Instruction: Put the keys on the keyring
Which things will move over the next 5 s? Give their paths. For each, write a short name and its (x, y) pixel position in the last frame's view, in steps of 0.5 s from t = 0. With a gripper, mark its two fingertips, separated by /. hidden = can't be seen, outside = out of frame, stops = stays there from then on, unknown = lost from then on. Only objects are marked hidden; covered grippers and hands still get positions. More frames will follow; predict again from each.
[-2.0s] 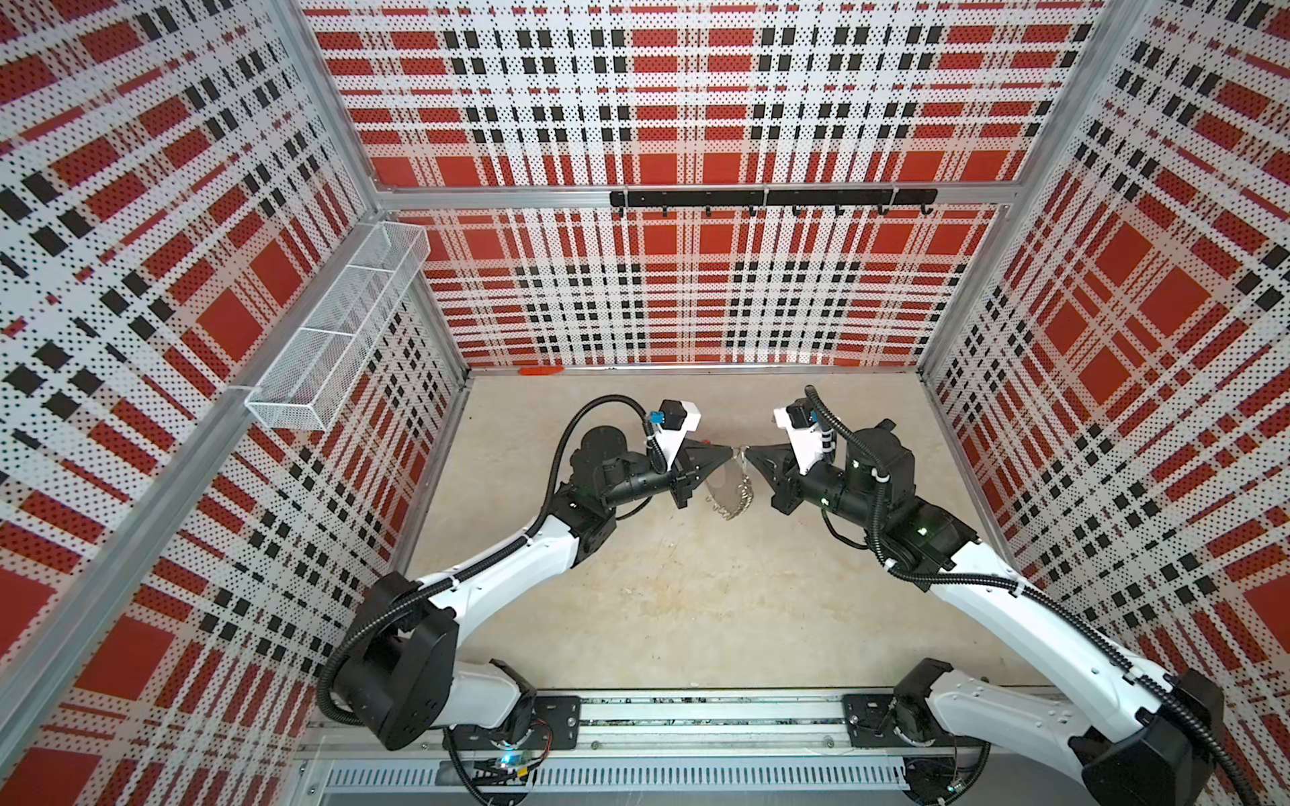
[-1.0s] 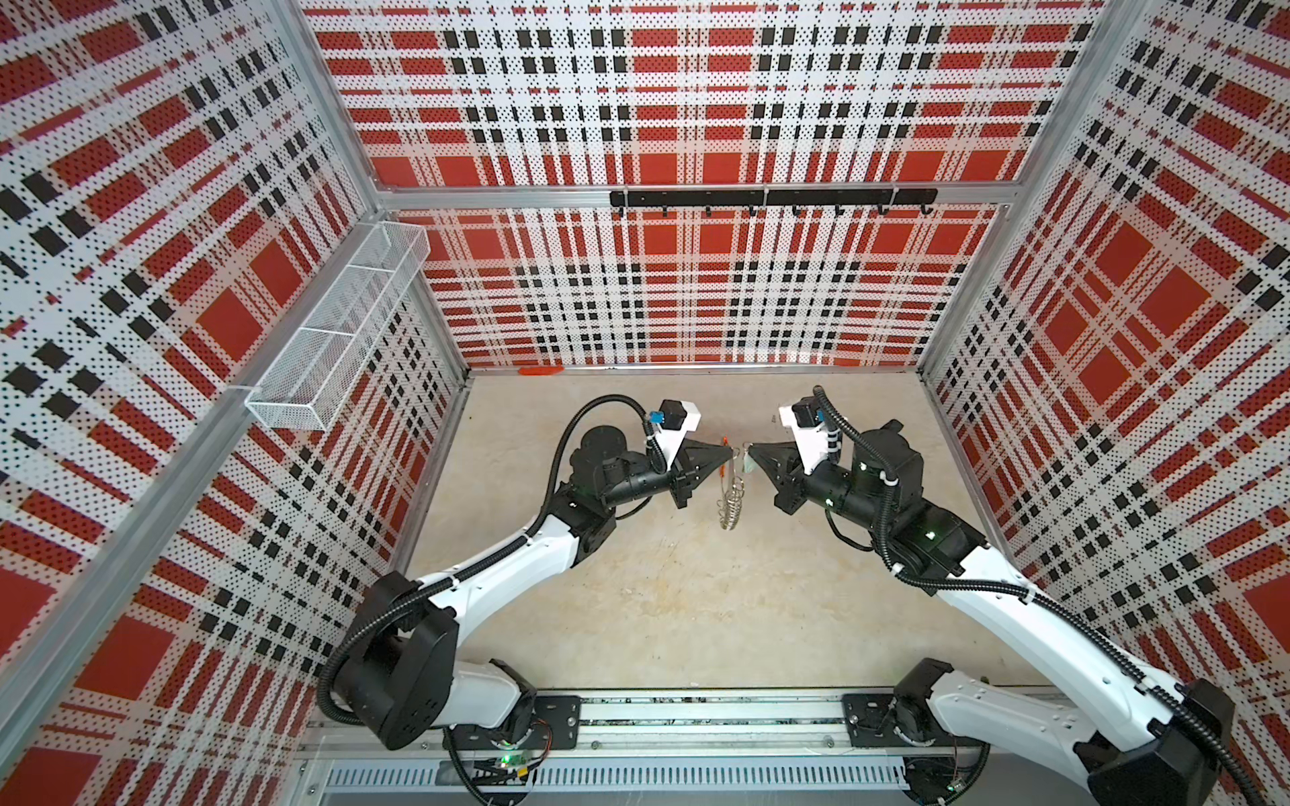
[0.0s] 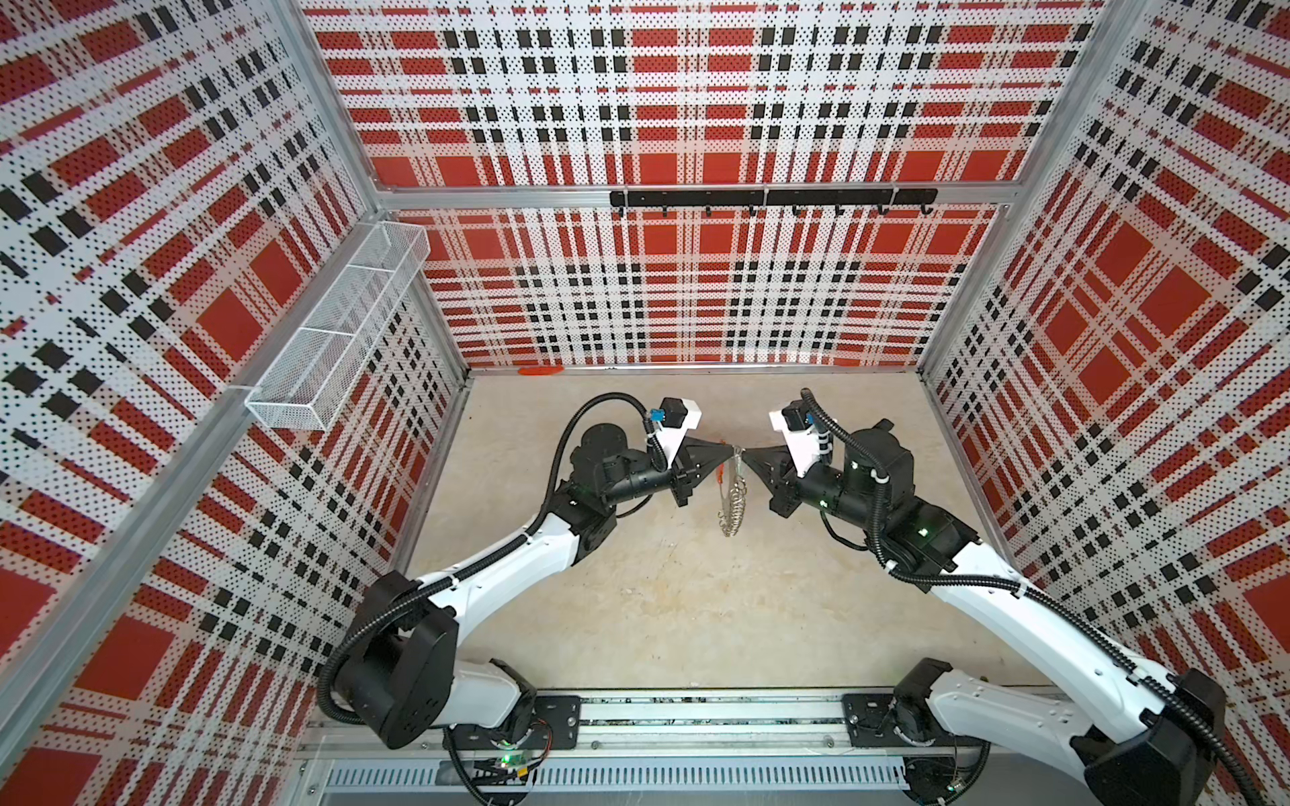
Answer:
metal keyring holder with red handle: (730, 492) (729, 472) (726, 475) (725, 480) (729, 470) (734, 467) (736, 467) (733, 467) (722, 443) (728, 439) (730, 433)
small key with pale teal head: (738, 461) (735, 459) (734, 459) (734, 456) (739, 453) (743, 447) (742, 439) (740, 437) (734, 422) (730, 407) (728, 400)
robot's left gripper: (732, 451)/(732, 452) (733, 449)/(733, 449) (731, 449)/(731, 450) (729, 448)/(729, 449) (730, 448)/(731, 449) (734, 435)/(735, 436) (732, 430)/(732, 430) (727, 424)/(727, 424) (718, 403)/(718, 403) (725, 393)/(725, 393) (720, 385)/(720, 385)
robot's right gripper: (742, 456)/(743, 455) (739, 454)/(740, 453) (736, 451)/(738, 450) (740, 447)/(742, 446) (746, 449)/(747, 449) (759, 444)/(779, 435) (764, 426)/(786, 414) (762, 388)/(776, 380) (737, 376)/(746, 372) (731, 391)/(735, 387) (731, 388)/(734, 384)

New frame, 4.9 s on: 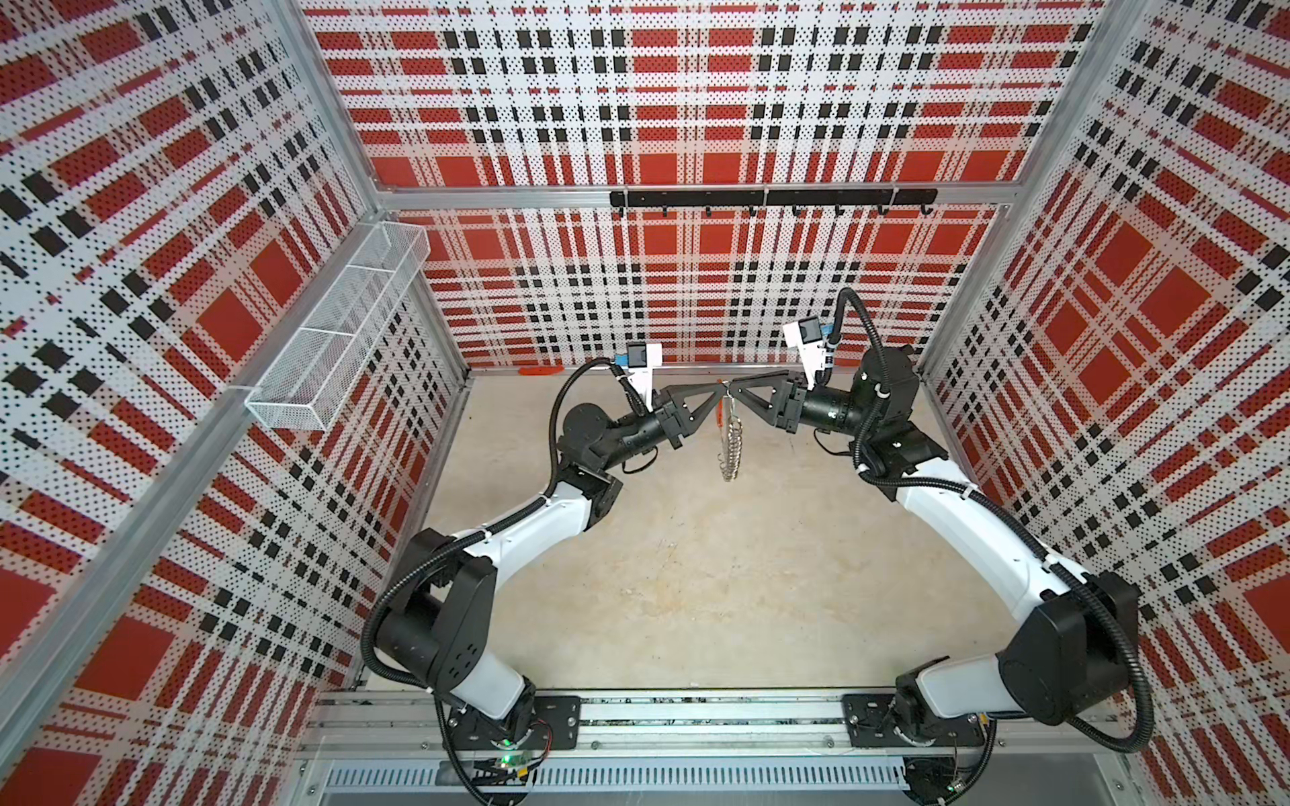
metal keyring holder with red handle: (730, 433) (730, 430) (725, 427) (724, 423) (728, 419) (702, 445) (712, 435) (718, 432) (715, 440) (699, 448) (699, 451)
small key with pale teal head: (728, 401) (728, 398) (726, 394) (724, 396) (722, 403) (719, 422) (716, 420) (713, 417) (714, 419) stops
robot's left gripper: (721, 386)/(722, 386) (718, 382)/(718, 382) (717, 382)/(717, 382) (701, 381)/(706, 387) (701, 364)/(708, 382) (708, 398)/(711, 414) (708, 401)/(710, 409) (708, 399)/(709, 412) (707, 399)/(708, 407) (709, 406)/(709, 407) (707, 417)/(707, 418)
robot's right gripper: (731, 387)/(734, 384) (730, 387)/(733, 384) (728, 386)/(728, 386) (731, 375)/(731, 375) (724, 391)/(725, 390) (718, 409)/(719, 408) (714, 403)/(714, 401) (713, 405)/(714, 404) (713, 408)/(714, 407) (713, 408)/(714, 406) (716, 405)/(727, 393)

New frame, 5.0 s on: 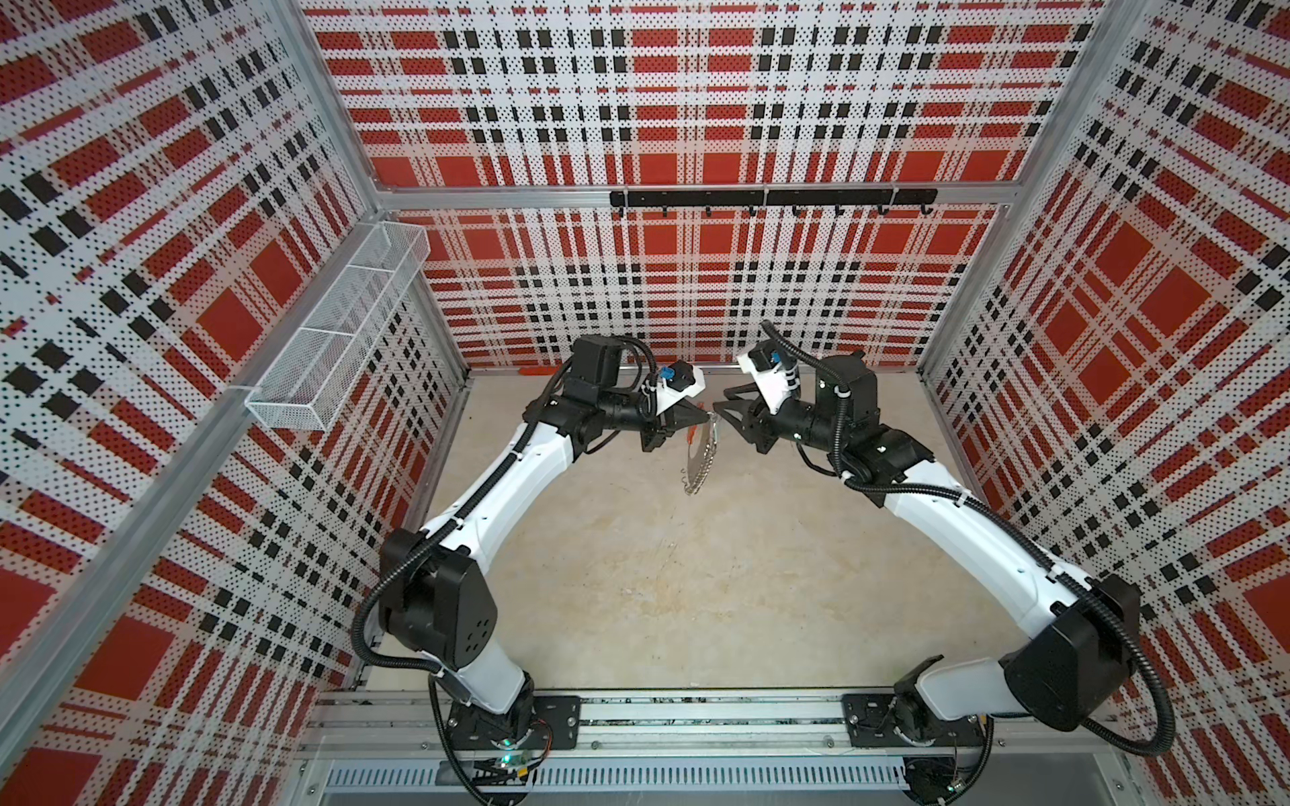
metal keyring holder with red handle: (699, 451) (720, 423) (720, 422) (722, 426) (716, 429) (708, 422) (714, 429) (720, 423) stops
small key with pale teal head: (713, 429) (720, 407) (721, 405) (722, 404) (721, 401) stops
robot's left gripper: (707, 417)/(707, 418) (712, 395)/(712, 396) (713, 392)/(713, 393) (712, 391)/(712, 392) (711, 386)/(711, 387) stops
robot's right gripper: (716, 405)/(727, 393) (728, 396)/(734, 387) (725, 396)/(728, 390) (725, 391)/(725, 390) (727, 392)/(727, 391) (726, 390)/(726, 390) (746, 381)/(756, 374) (746, 380)/(754, 371) (732, 382)/(738, 373) (723, 380)/(727, 373) (723, 380)/(725, 374)

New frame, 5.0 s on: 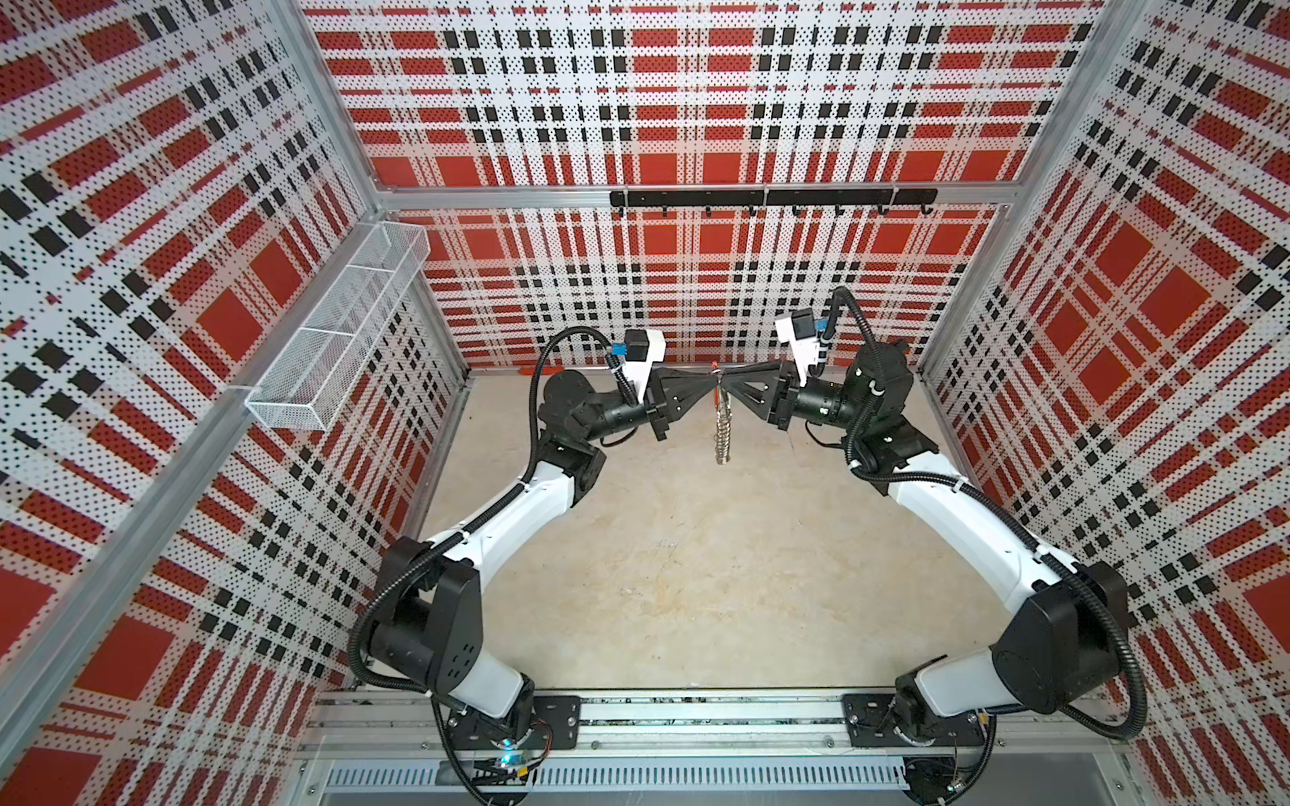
metal keyring holder with red handle: (722, 417) (709, 421) (712, 423) (712, 427) (710, 431) (703, 434) (703, 439) (702, 443) (701, 445) (708, 440) (718, 432)
robot's left gripper: (716, 380)/(716, 380) (716, 380)/(716, 380) (715, 379)/(716, 382) (700, 377)/(707, 392) (701, 388)/(706, 407) (709, 377)/(712, 399) (708, 395)/(709, 409) (709, 400)/(710, 409) (708, 403)/(708, 405) (710, 417)/(711, 417) (718, 399)/(718, 399)
robot's right gripper: (723, 380)/(725, 374) (721, 380)/(721, 379) (721, 382)/(721, 381) (723, 382)/(724, 381) (721, 397)/(721, 395) (714, 402)/(714, 401) (712, 408)/(712, 407) (710, 408)/(711, 407) (710, 408)/(711, 407) (727, 404)/(742, 387) (735, 381)/(740, 377)

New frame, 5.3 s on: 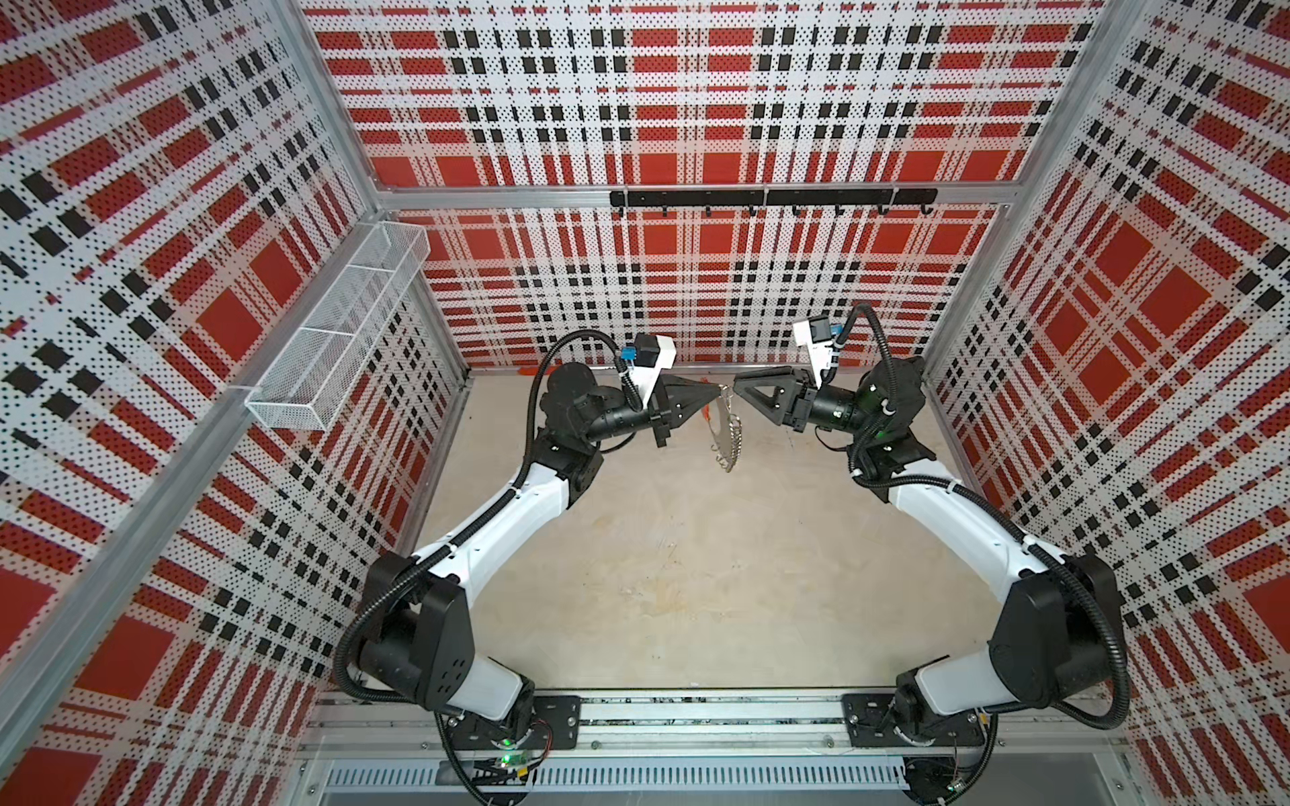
metal keyring holder with red handle: (724, 427) (711, 432) (703, 434) (714, 431) (717, 435) (707, 443) (703, 433) (710, 432) (711, 435) (710, 441) (703, 449)
robot's right gripper: (734, 386)/(735, 380) (728, 390)/(727, 385) (728, 389)/(728, 388) (725, 400)/(725, 399) (725, 403)/(727, 397) (742, 394)/(746, 383) (716, 413)/(719, 402) (722, 413)/(723, 411) (733, 416)/(738, 408) (748, 407)/(757, 393) (716, 406)/(722, 394)

